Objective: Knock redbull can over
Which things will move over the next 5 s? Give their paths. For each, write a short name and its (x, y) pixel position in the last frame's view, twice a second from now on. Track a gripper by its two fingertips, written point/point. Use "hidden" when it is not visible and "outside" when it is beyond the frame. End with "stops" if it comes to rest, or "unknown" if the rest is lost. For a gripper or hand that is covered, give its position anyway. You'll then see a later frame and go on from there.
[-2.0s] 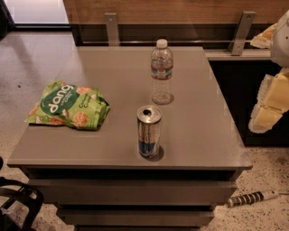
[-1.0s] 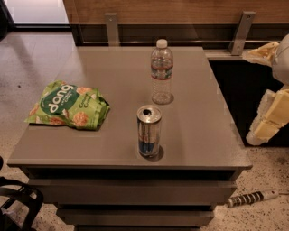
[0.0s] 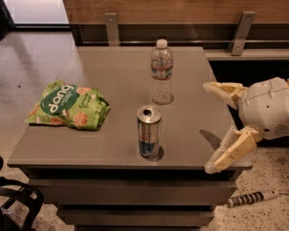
robot gripper with yellow fingers: (204, 86)/(208, 170) (189, 88)/(189, 168) (176, 87)/(174, 164) (166, 88)/(164, 161) (162, 94)/(160, 164) (166, 98)/(164, 168) (165, 98)/(163, 169) (160, 100)/(159, 167) (154, 106)/(152, 162) (148, 117)/(144, 145) (147, 119)/(142, 142)

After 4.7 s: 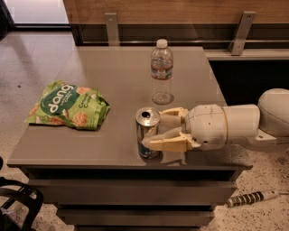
silver and blue Red Bull can: (148, 133) (147, 134) (150, 129) (156, 121) (162, 116) (168, 113) (174, 110) (173, 119) (170, 127) (167, 133) (164, 135)
robot gripper with yellow fingers: (147, 119)/(143, 142) (146, 119)/(142, 142) (149, 114)/(145, 137) (153, 106)/(150, 129) (157, 103)/(155, 124) (161, 102)/(160, 122) (164, 101)/(164, 119) (163, 112)/(163, 129) (162, 120)/(160, 138) (160, 127)/(157, 144) (158, 129)/(155, 148)

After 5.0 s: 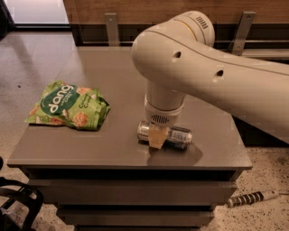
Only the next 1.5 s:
robot gripper with yellow fingers: (158, 129)/(155, 148) (158, 129)/(155, 147) (159, 120)/(153, 156) (159, 111)/(151, 165)

